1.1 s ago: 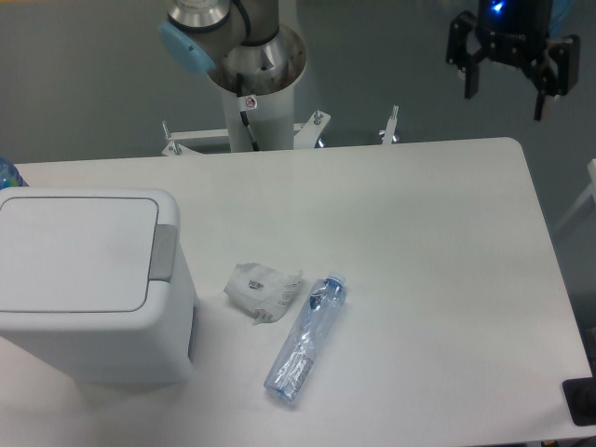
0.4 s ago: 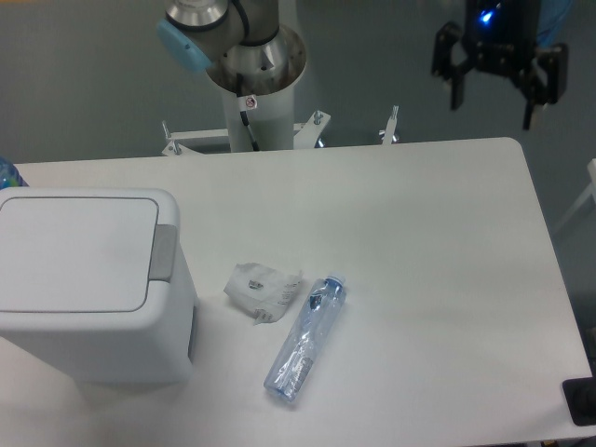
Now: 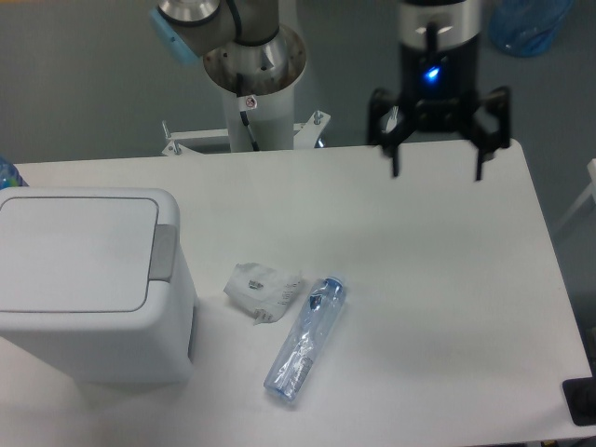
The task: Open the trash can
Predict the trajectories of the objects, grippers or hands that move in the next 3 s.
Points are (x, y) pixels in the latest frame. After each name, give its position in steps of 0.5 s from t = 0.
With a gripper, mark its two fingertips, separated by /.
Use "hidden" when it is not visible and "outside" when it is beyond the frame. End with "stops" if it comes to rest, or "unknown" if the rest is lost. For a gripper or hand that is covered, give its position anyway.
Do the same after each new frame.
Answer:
gripper: (475, 179)/(398, 178) (348, 227)/(271, 227) (276, 255)/(201, 248) (246, 262)/(173, 253) stops

